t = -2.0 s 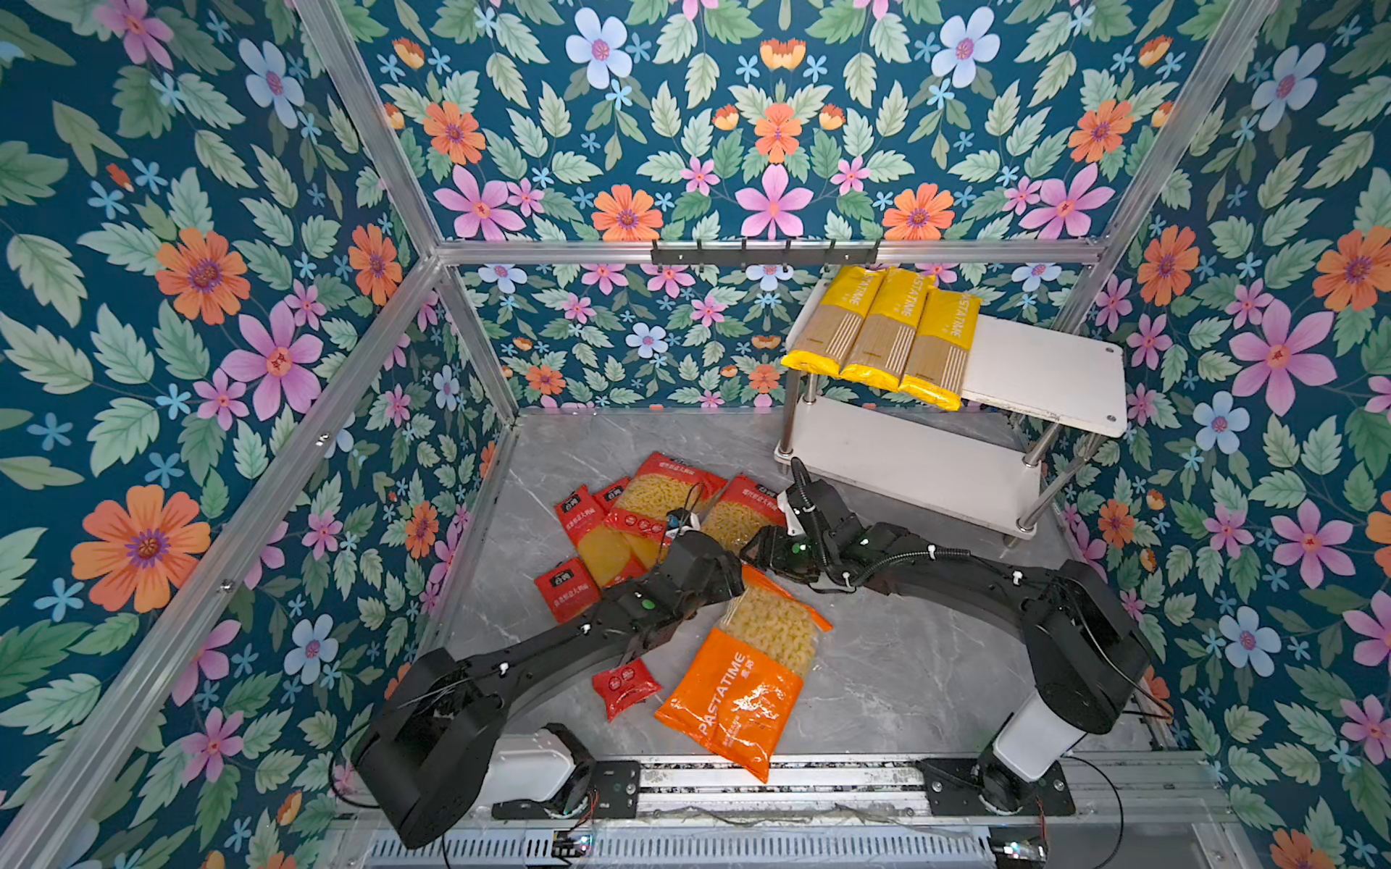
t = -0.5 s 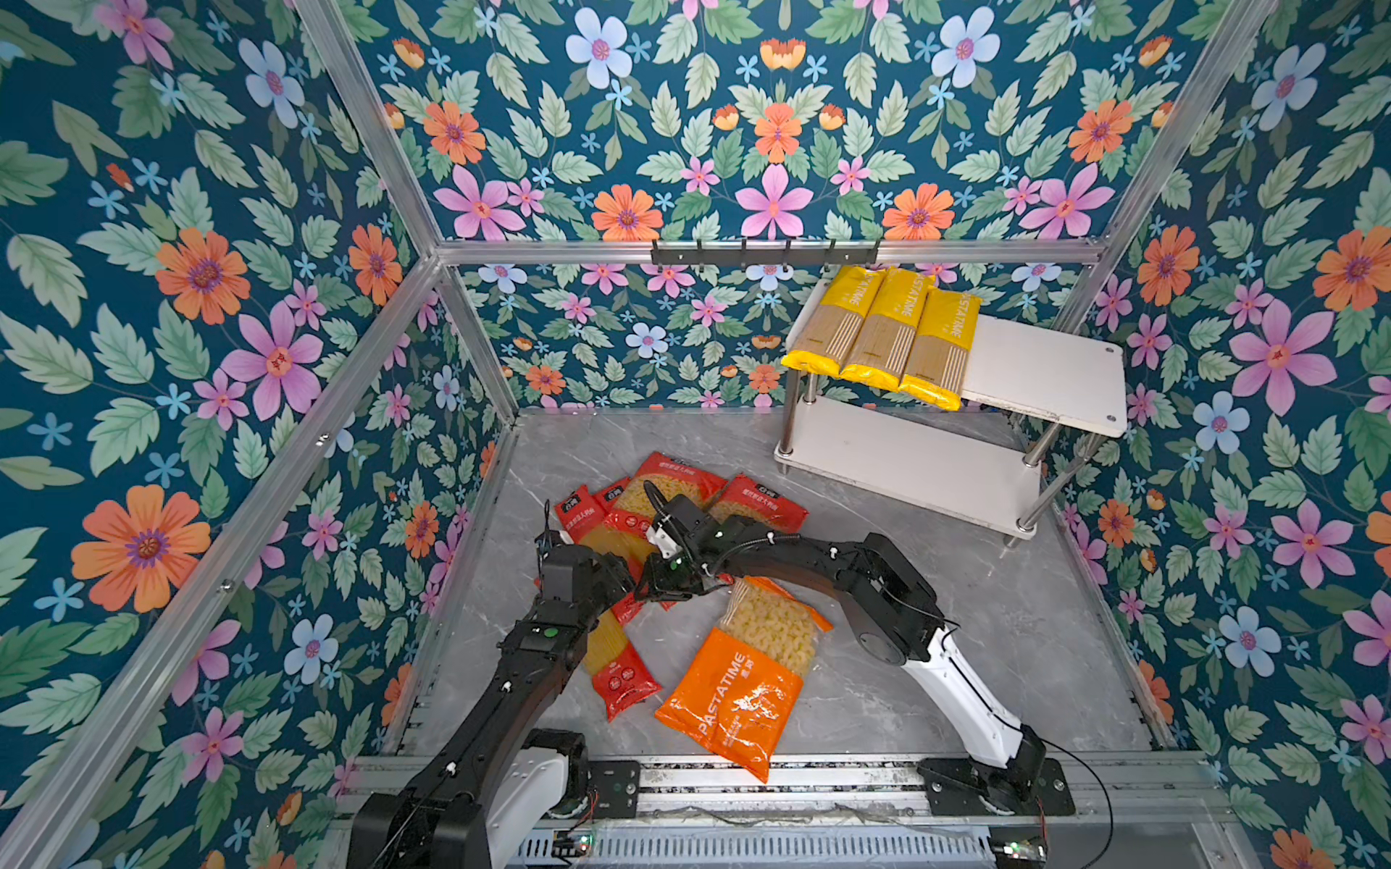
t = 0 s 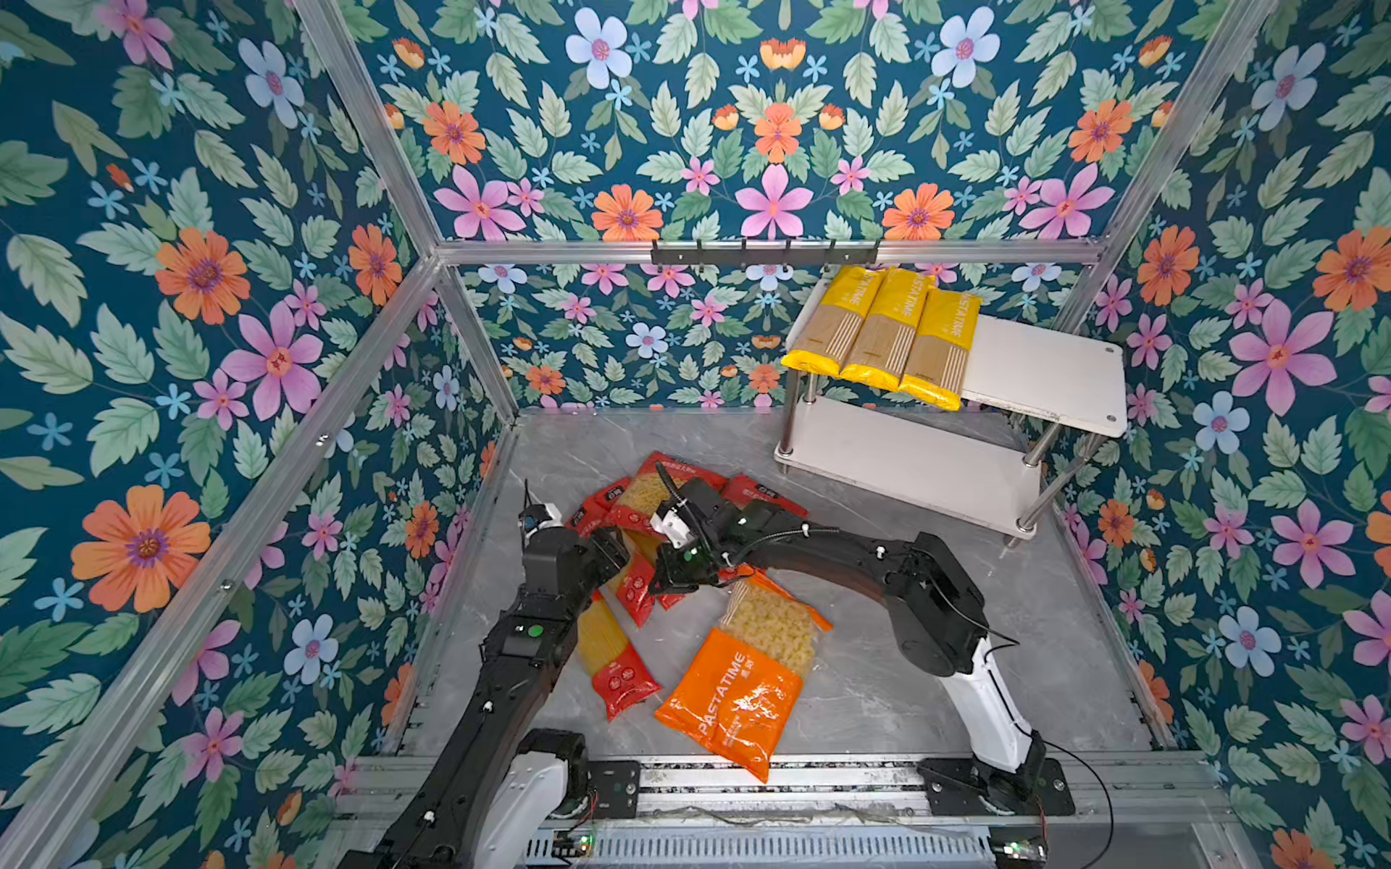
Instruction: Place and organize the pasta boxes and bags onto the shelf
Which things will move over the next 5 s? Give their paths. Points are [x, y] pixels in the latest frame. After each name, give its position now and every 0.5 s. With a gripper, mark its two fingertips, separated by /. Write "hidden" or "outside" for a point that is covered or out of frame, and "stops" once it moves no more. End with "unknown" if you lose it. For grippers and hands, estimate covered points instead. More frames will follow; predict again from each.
red spaghetti bag: [626, 558] [698, 600] [735, 634] [735, 635] [735, 637] [751, 624] [768, 573] [772, 554] [774, 544] [782, 523] [787, 499]
robot's left gripper: [588, 553]/[618, 531] [615, 548]/[641, 530] [663, 571]/[691, 557] [675, 625]/[701, 611] [695, 625]/[712, 616] [678, 562]/[701, 553] [702, 536]/[727, 524] [741, 521]/[755, 516] [764, 505]/[769, 503] [777, 473]/[781, 471] [786, 458]/[790, 457]
robot's right gripper: [652, 588]/[653, 588] [770, 623]/[771, 623] [798, 641]/[810, 645] [757, 604]/[778, 605] [739, 641]/[751, 641] [750, 629]/[755, 630] [768, 572]/[772, 573] [769, 554]/[772, 555] [773, 552]/[775, 553] [791, 570]/[799, 570] [788, 566]/[793, 566]

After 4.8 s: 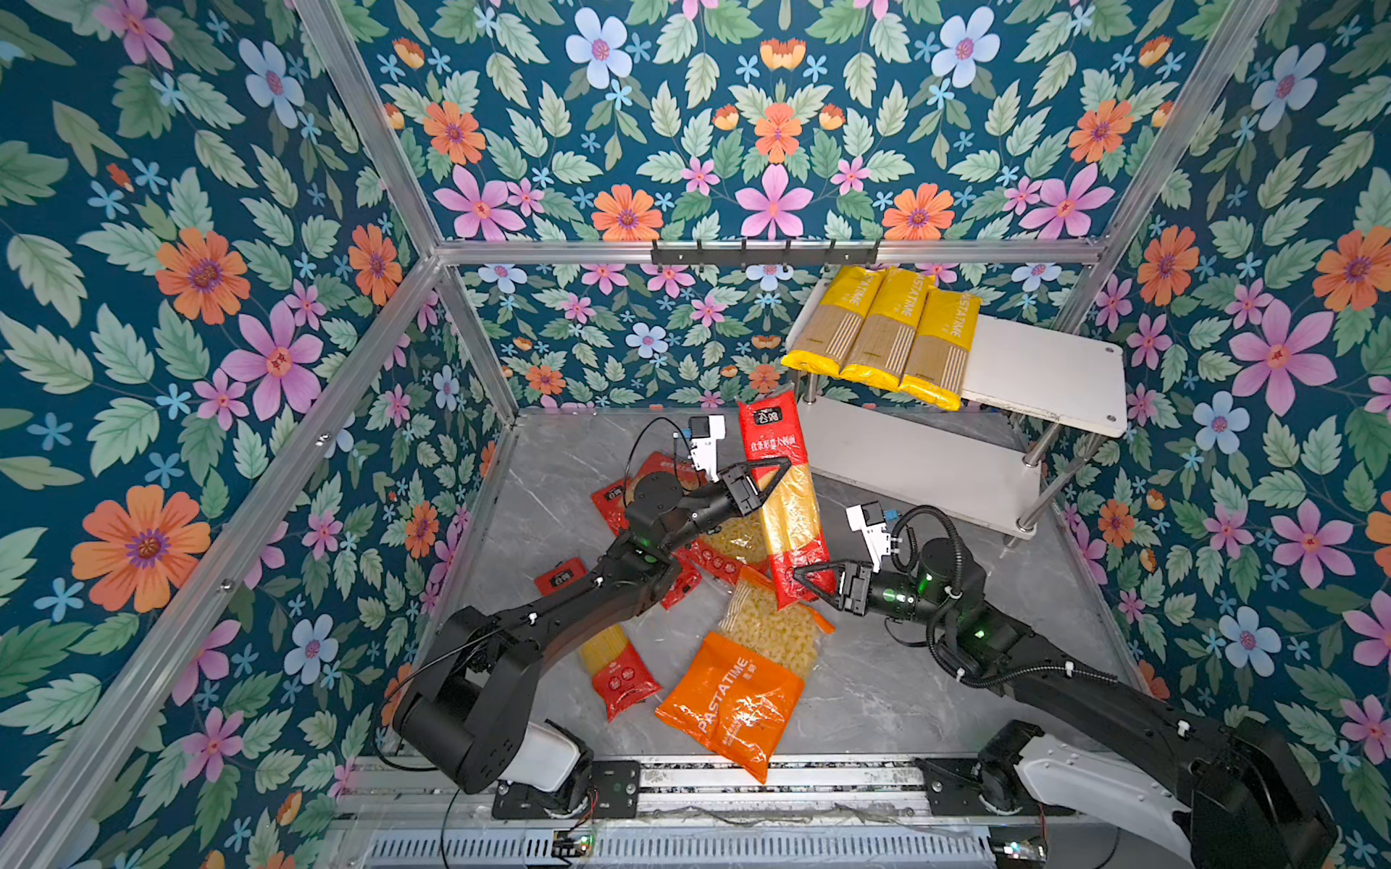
red spaghetti bag: [787, 502] [787, 495] [814, 459] [961, 378] [1049, 358] [1031, 353] [1016, 365] [1015, 365] [993, 355] stops
robot's left gripper: [785, 461]/[788, 460] [786, 456]/[789, 454] [775, 444]/[786, 441] [750, 467]/[764, 463] [743, 505]/[757, 499] [744, 515]/[758, 508] [748, 515]/[763, 509] [755, 521]/[769, 515] [757, 523]/[771, 517] [755, 520]/[770, 515] [733, 519]/[755, 515]
robot's right gripper: [794, 573]/[800, 572] [789, 562]/[790, 562] [807, 534]/[808, 534] [942, 429]/[943, 433] [1019, 402]/[1018, 411] [1001, 385]/[1000, 394] [1010, 398]/[1011, 419] [1022, 406]/[1023, 409] [993, 396]/[994, 399] [992, 398]/[997, 422] [944, 464]/[955, 487]

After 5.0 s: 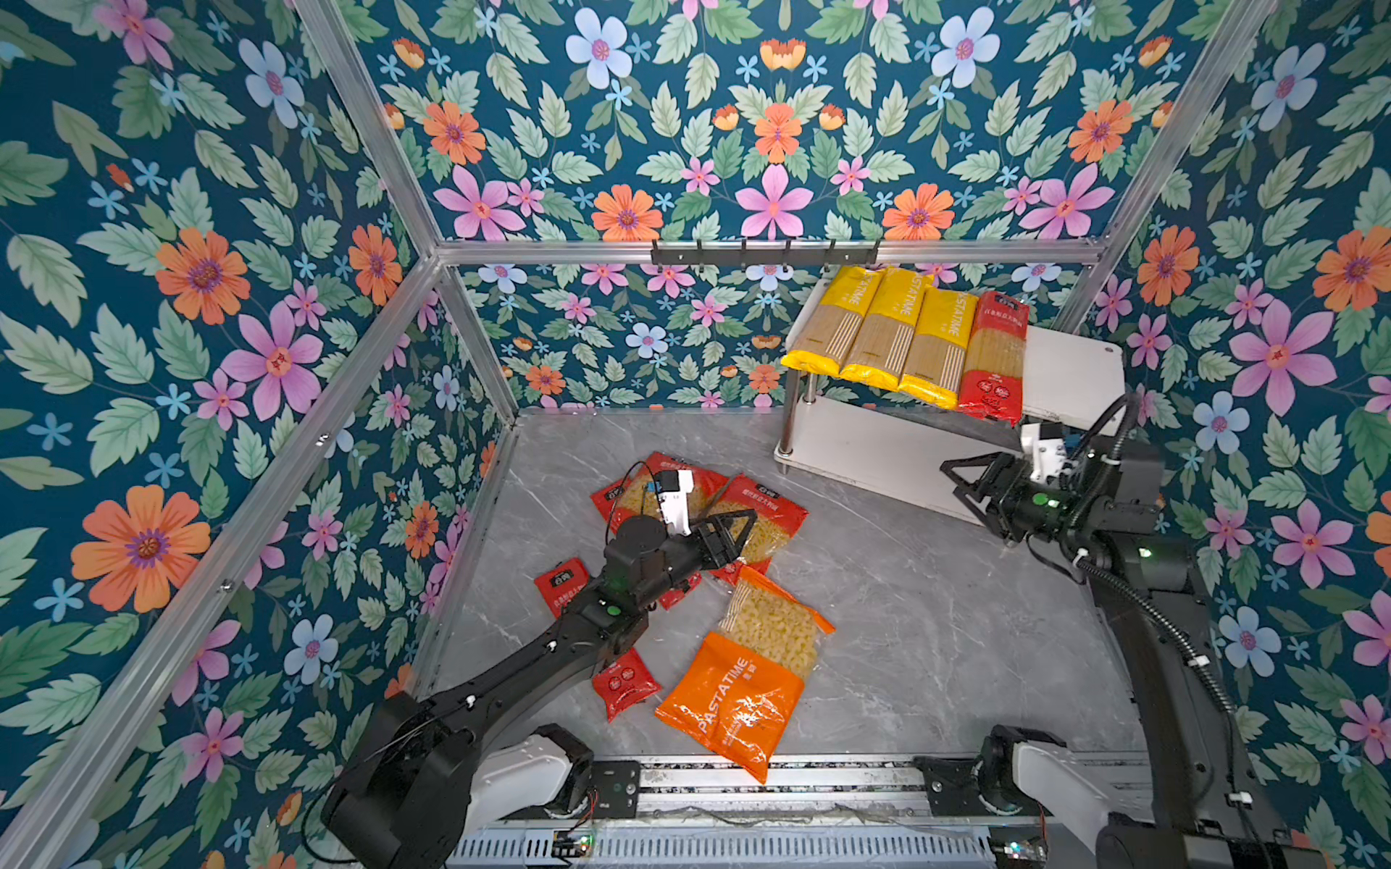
red spaghetti bag: [598, 637] [598, 637] [598, 637] [598, 634] [601, 629] [621, 604] [664, 584] [714, 594] [735, 597] stops
robot's left gripper: [733, 519]/[755, 515] [613, 577]/[648, 560] [564, 644]/[597, 611] [580, 652]/[600, 628] [587, 642]/[600, 625] [580, 591]/[598, 571] [596, 560]/[617, 542] [686, 567]/[707, 556] [697, 597]/[715, 586] [705, 594]/[720, 584] [707, 593]/[716, 587]
robot's right gripper: [944, 465]/[955, 487] [776, 572]/[798, 575] [643, 595]/[661, 595] [616, 615]/[634, 617] [608, 621]/[616, 623] [622, 597]/[624, 597] [690, 568]/[691, 568] [750, 594]/[758, 600] [752, 597]/[762, 608] [745, 599]/[755, 610] [738, 602]/[744, 607]

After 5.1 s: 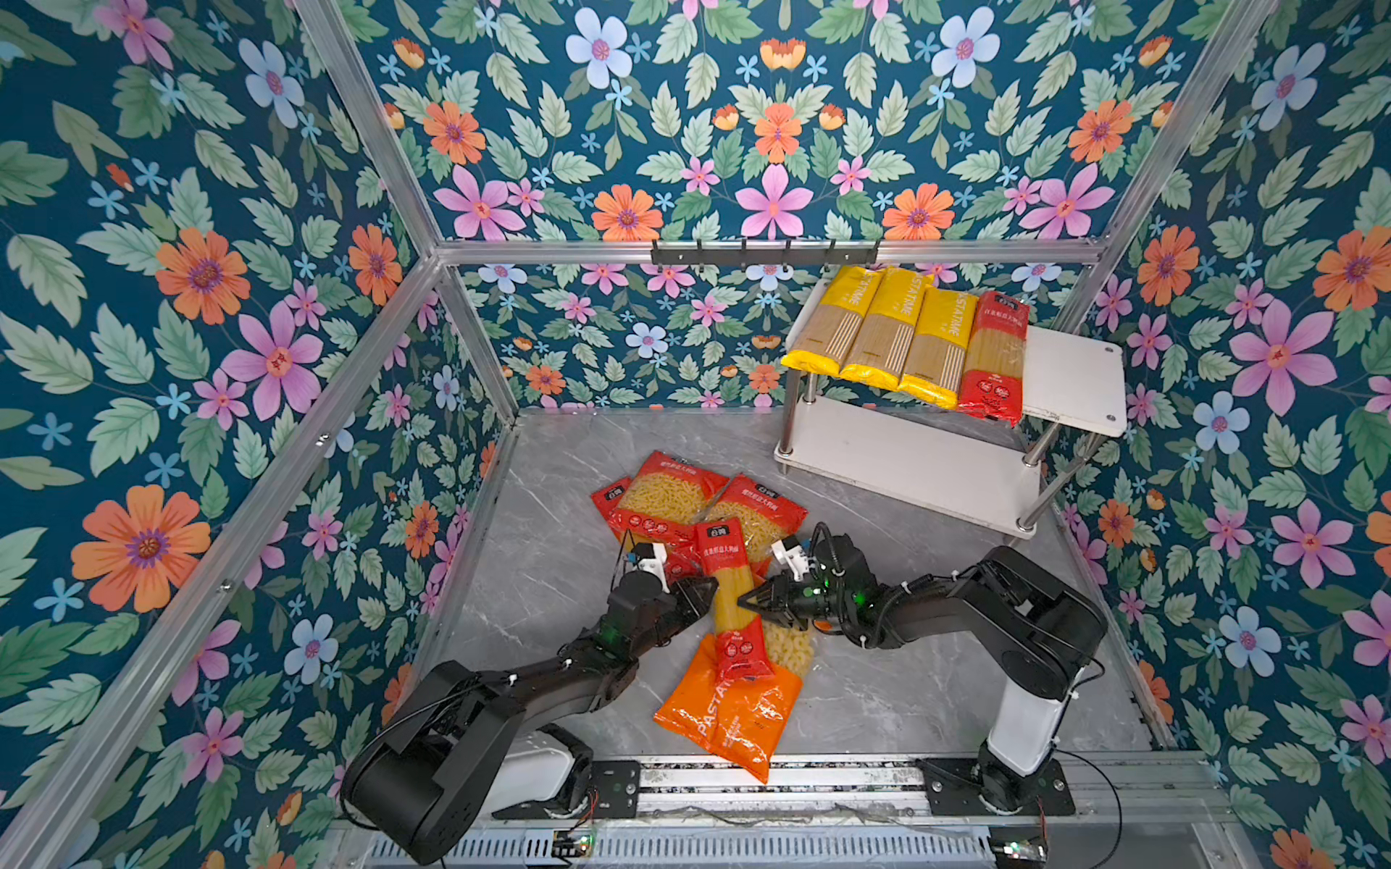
red spaghetti bag: [733, 600] [739, 584] [745, 556] [752, 554] [757, 529] [764, 495] [773, 486] [783, 473] [880, 411] [1022, 358] [1076, 357]
robot's left gripper: [707, 589]/[716, 583] [689, 553]/[706, 541] [719, 527]/[731, 520] [746, 513]/[751, 511] [752, 480]/[755, 478] [761, 455]/[765, 452] [764, 448]/[767, 445] [757, 443]/[763, 436] [754, 447]/[761, 441] [749, 485]/[758, 477] [748, 499]/[756, 488]
robot's right gripper: [740, 602]/[743, 605] [745, 586]/[747, 587] [753, 561]/[755, 562] [760, 564]/[763, 564] [775, 578]/[786, 580] [780, 568]/[789, 568] [782, 553]/[784, 552] [795, 534]/[797, 534] [858, 482]/[861, 483] [1057, 397]/[1057, 403] [1075, 389]/[1074, 398]

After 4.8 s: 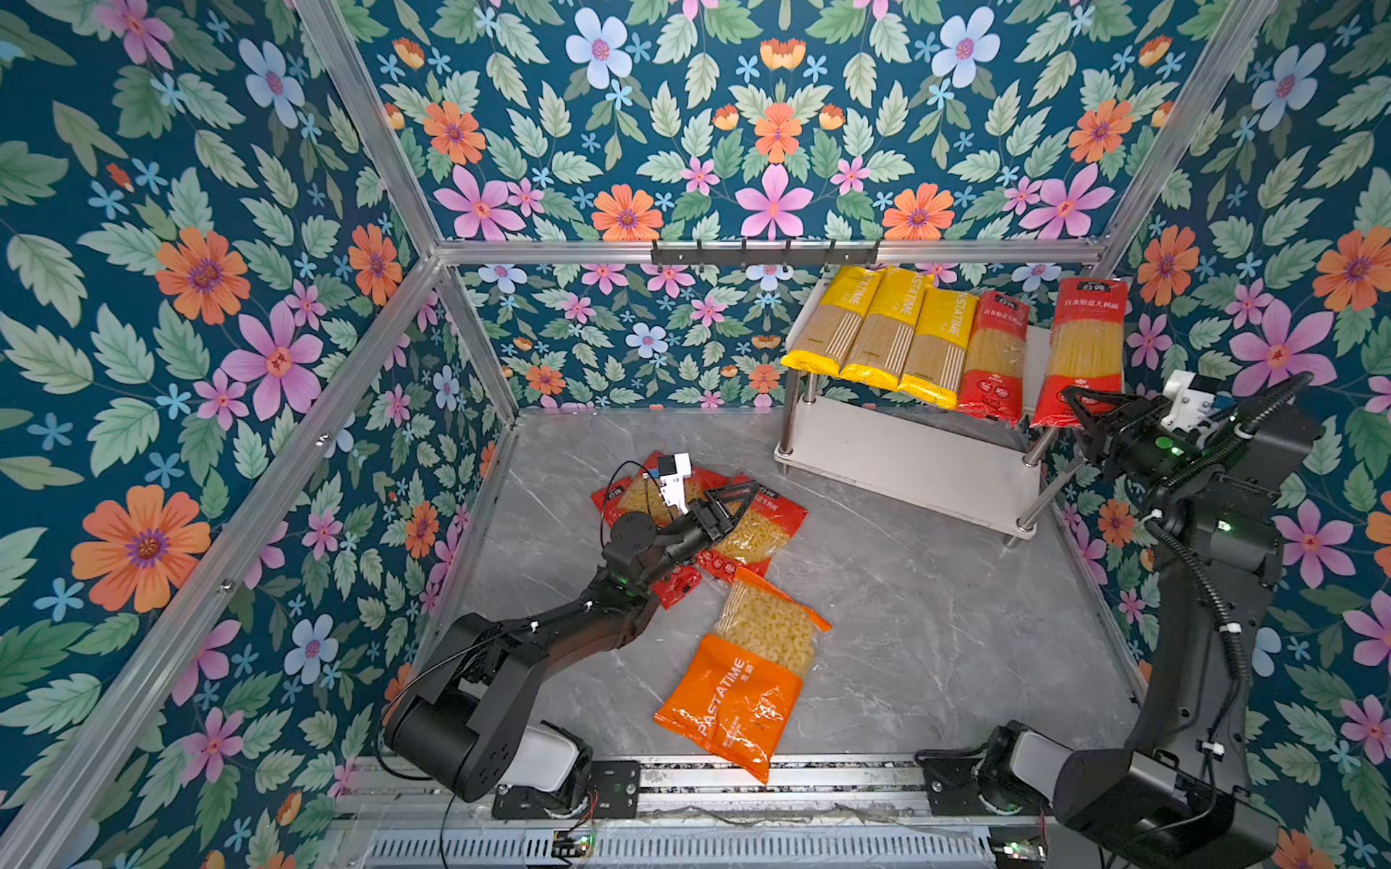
red spaghetti bag: [1085, 352] [1067, 363] [1050, 367] stops
robot's left gripper: [748, 495]/[756, 485] [753, 502]/[761, 492] [756, 501]/[764, 491] [756, 501]/[764, 491] [756, 501]/[764, 491] [750, 502]/[762, 494] [651, 539]/[678, 525] [618, 575]/[643, 556] [604, 586]/[630, 567] stops
robot's right gripper: [1072, 389]/[1071, 397] [1062, 400]/[1061, 409] [1034, 396]/[1033, 404] [1028, 393]/[1028, 411] [1024, 409]/[1023, 442] [958, 443]/[964, 467] [761, 520]/[782, 524] [670, 564]/[688, 564] [631, 533]/[647, 536] [664, 520]/[684, 522] [654, 543]/[677, 543]

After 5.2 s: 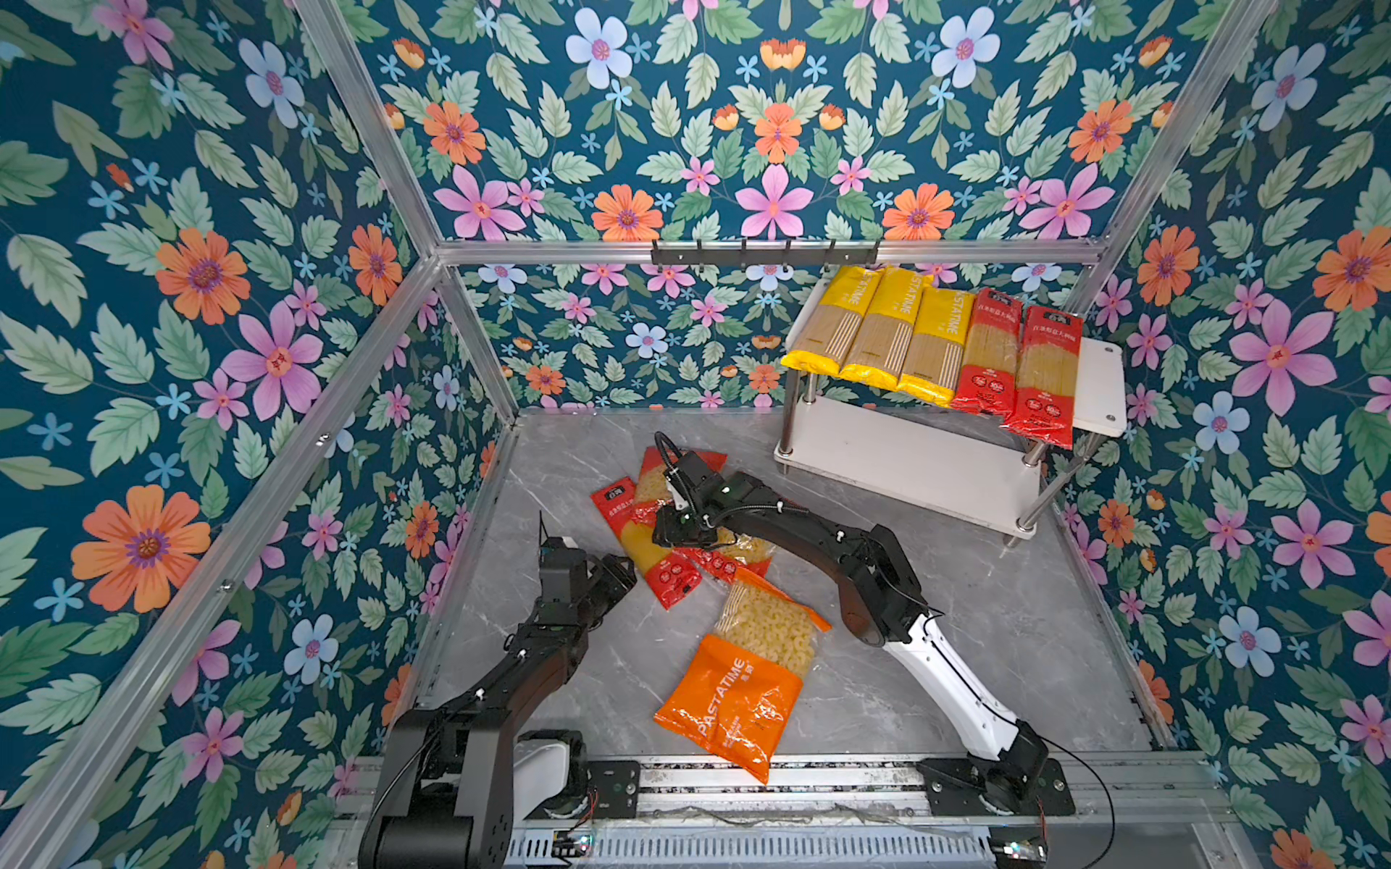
red spaghetti bag: [646, 541] [633, 554] [647, 573] [686, 594] [728, 617] [737, 621] [733, 621] [741, 606] [750, 562] [759, 532] [759, 528]
robot's left gripper: [610, 583]/[630, 563] [596, 587]/[616, 565] [583, 584]/[604, 561] [594, 565]/[616, 544] [674, 586]/[695, 571] [696, 617]/[714, 604] [703, 612]/[713, 603] [688, 569]/[701, 559] [690, 535]/[708, 524] [734, 506]/[747, 505] [758, 495]/[763, 496]
robot's right gripper: [656, 537]/[678, 537] [646, 557]/[654, 557] [649, 581]/[651, 581] [741, 591]/[741, 590] [757, 605]/[769, 610] [747, 607]/[762, 613] [737, 618]/[741, 620] [743, 602]/[746, 603] [757, 564]/[759, 564] [766, 538]/[767, 537] [767, 535]/[768, 534]

